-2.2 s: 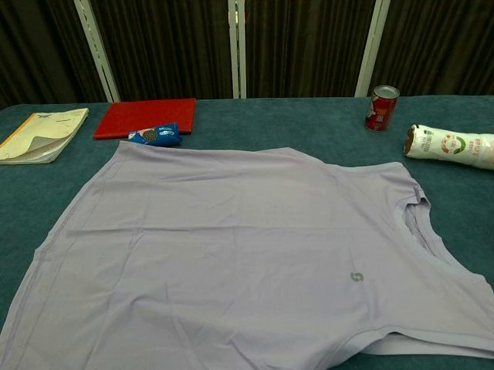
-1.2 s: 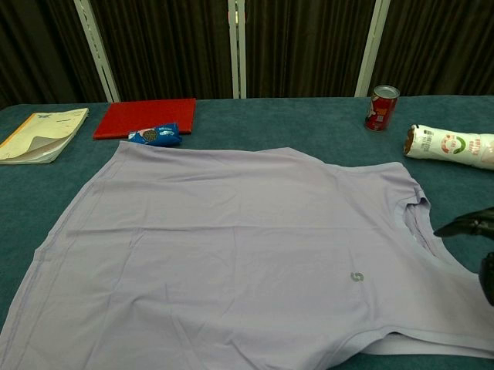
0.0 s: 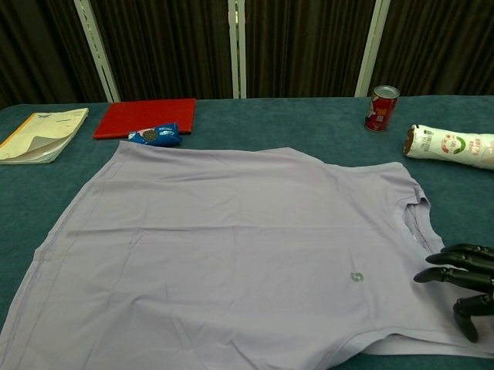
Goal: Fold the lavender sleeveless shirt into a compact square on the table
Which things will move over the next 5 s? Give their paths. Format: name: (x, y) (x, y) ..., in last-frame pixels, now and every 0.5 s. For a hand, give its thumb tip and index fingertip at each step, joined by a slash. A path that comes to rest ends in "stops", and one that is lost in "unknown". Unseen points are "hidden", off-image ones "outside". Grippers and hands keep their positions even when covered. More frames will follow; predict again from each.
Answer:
left robot hand: outside outside outside outside outside (0, 339)/(0, 321) (0, 358)/(0, 344) (0, 368)/(6, 367) (0, 368)/(6, 368) (0, 368)/(3, 368) (0, 368)/(0, 368)
right robot hand: (492, 355)/(474, 341) (486, 341)/(477, 333) (482, 332)/(479, 329) (472, 316)/(469, 312) (469, 307)/(467, 303) (473, 305)/(471, 302) (473, 303)/(472, 300) (474, 303)/(472, 299) (474, 303)/(472, 300) (479, 305)/(477, 302) (490, 329)/(488, 326)

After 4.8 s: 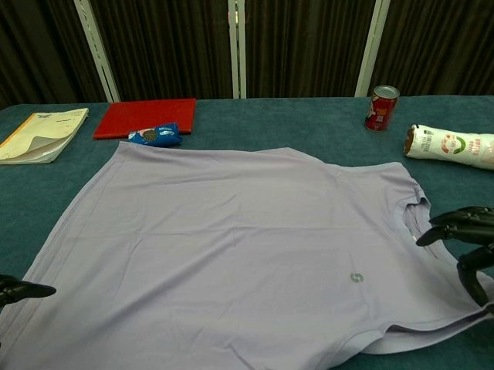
lavender sleeveless shirt: (230, 262) (230, 279) (222, 293) (220, 296) (220, 291) (223, 274) (226, 256) (227, 247) (229, 240) (233, 239) (234, 239)
left robot hand: (0, 368)/(0, 368) (0, 368)/(0, 368) outside outside outside (0, 253)/(0, 242) (7, 204)/(8, 195) (23, 188)/(29, 181) (43, 178)/(49, 172) (59, 188)/(85, 153) (48, 178)/(83, 114)
right robot hand: (487, 308)/(485, 304) (492, 362)/(492, 358) (492, 368)/(492, 368) (492, 368)/(492, 368) (484, 333)/(482, 331) (459, 256)/(456, 253) (439, 218)/(437, 214) (423, 201)/(421, 197) (412, 188)/(410, 185) (412, 185)/(404, 186) (434, 197)/(399, 144)

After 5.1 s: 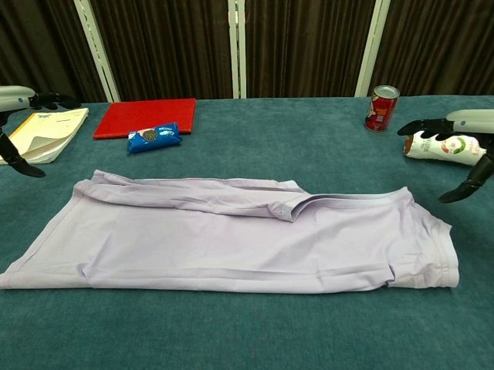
left robot hand: (45, 175)/(80, 106) (59, 201)/(100, 140) (145, 183)/(161, 163) (211, 211)/(226, 193) (228, 217)/(242, 202) (242, 207)/(247, 201) (240, 183)/(244, 178) (233, 179)/(248, 150) (194, 185)/(223, 133) (139, 192)/(160, 162) (126, 197)/(139, 178)
right robot hand: (439, 200)/(398, 133) (492, 177)/(479, 108) outside outside outside outside outside outside outside outside outside

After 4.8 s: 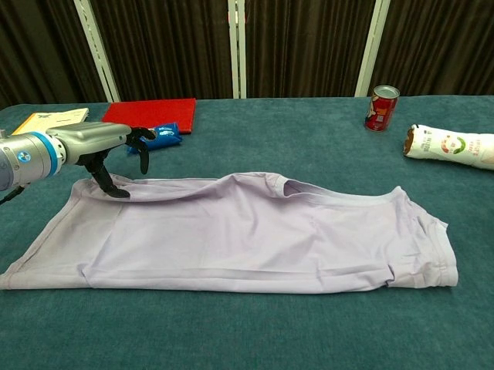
left robot hand: (130, 195)/(144, 173) (119, 199)/(131, 182) (108, 200)/(120, 182) (109, 200)/(118, 186) (110, 184)/(114, 179) (108, 174)/(114, 160) (104, 179)/(126, 128) (61, 203)/(87, 163) (21, 229)/(47, 202) (16, 243)/(41, 217) (35, 240)/(64, 221)

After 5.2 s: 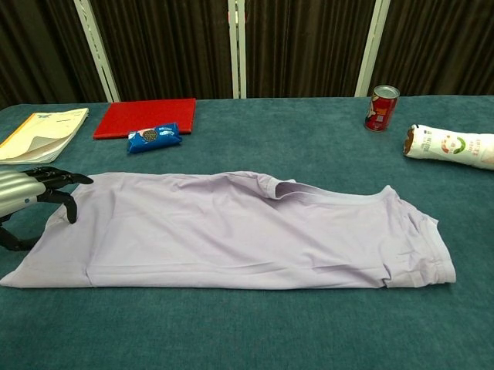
lavender sleeveless shirt: (232, 234) (232, 234) (234, 234) (235, 234) (235, 234) (228, 234) (178, 235) (89, 236) (48, 235) (81, 234) (119, 234)
left robot hand: (43, 238)/(73, 223) (48, 236)/(78, 221) (62, 233)/(85, 226) (66, 227)/(84, 227) (69, 226)/(82, 230) (55, 223)/(69, 227) (32, 220)/(52, 223) outside outside (20, 171)/(24, 167) (105, 184)/(121, 184)

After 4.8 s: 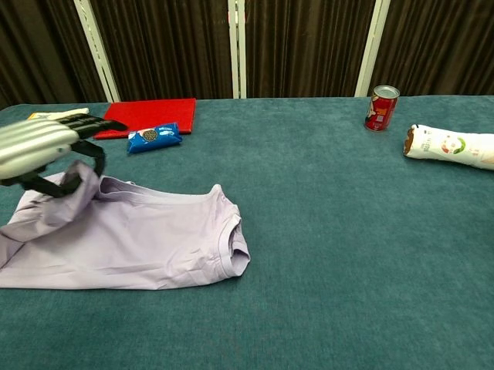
lavender sleeveless shirt: (114, 234) (126, 234) (131, 235) (134, 235) stops
left robot hand: (79, 179)/(96, 177) (144, 191)/(159, 195) (180, 201)/(194, 209) (198, 217)/(236, 172) (180, 224)/(225, 170) (144, 267)/(167, 237) (158, 277)/(173, 259) (169, 267)/(177, 261) (191, 269)/(204, 245) (212, 283)/(242, 211) (195, 246)/(235, 171)

